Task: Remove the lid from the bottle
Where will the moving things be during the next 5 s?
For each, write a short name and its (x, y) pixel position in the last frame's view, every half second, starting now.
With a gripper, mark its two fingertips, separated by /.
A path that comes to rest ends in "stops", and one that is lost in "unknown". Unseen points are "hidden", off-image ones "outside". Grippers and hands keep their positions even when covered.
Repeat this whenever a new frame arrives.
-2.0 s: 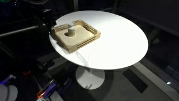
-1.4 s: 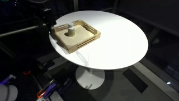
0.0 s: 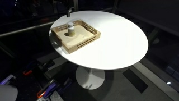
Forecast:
gripper: (68, 17)/(56, 13) (73, 18)/(61, 15) (73, 19)/(62, 15) (75, 24)/(65, 20) (74, 24)/(63, 21) (75, 23)/(64, 21) (76, 24)/(65, 22) (75, 25)/(66, 24) (75, 26)/(67, 24) (75, 26)/(69, 25) (76, 26)/(70, 25)

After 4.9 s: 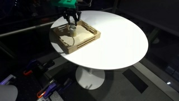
white bottle with yellow label: (73, 31) (75, 32) (76, 32) (78, 32) (78, 32) (78, 33) (78, 33) (78, 33) (77, 33) stops
white bottle lid: (72, 25) (74, 25) (76, 26) (77, 26) (77, 25) (77, 26) (77, 26) (77, 27) (77, 26) (77, 25) (77, 25)
gripper: (76, 26)/(70, 25) (78, 27)/(71, 25) (79, 28)/(73, 26) (79, 28)/(75, 27) (80, 27)/(75, 25) (79, 28)/(75, 26) (79, 29)/(74, 27) (79, 29)/(75, 28) (80, 28)/(75, 28) (80, 26)/(74, 26) (80, 26)/(75, 26)

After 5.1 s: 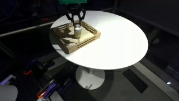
gripper: (80, 26)/(75, 26) (80, 28)/(75, 28) (81, 28)/(75, 29) (81, 28)/(76, 29) (80, 26)/(74, 27) (80, 25)/(75, 24) (81, 26)/(76, 25) (82, 27)/(77, 26) (82, 28)/(76, 27) (84, 24)/(73, 23) (85, 24)/(74, 22)

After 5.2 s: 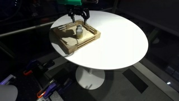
white bottle with yellow label: (79, 33) (79, 33) (80, 33) (80, 32) (80, 32) (80, 33) (81, 31) (81, 29) (79, 32) (78, 33) (78, 31)
white bottle lid: (79, 26) (79, 26) (79, 26) (80, 26) (80, 26) (80, 26) (80, 24) (80, 22) (79, 26) (78, 27) (78, 24)
gripper: (85, 25)/(75, 23) (84, 27)/(75, 25) (83, 28)/(77, 26) (82, 27)/(78, 26) (82, 27)/(78, 26) (82, 27)/(77, 27) (83, 25)/(78, 26) (84, 22)/(78, 23) (81, 27)/(76, 27) (81, 28)/(76, 27) (76, 28)/(71, 27)

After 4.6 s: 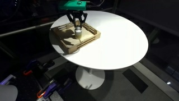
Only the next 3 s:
white bottle with yellow label: (78, 33) (78, 30) (77, 28) (79, 27) (81, 33) stops
white bottle lid: (78, 27) (78, 24) (77, 21) (77, 20) (69, 28) (68, 30) (68, 31)
gripper: (81, 28)/(76, 27) (76, 27)/(71, 26) (81, 22)/(75, 21) (82, 20)/(77, 19) (86, 19)/(74, 18) stops

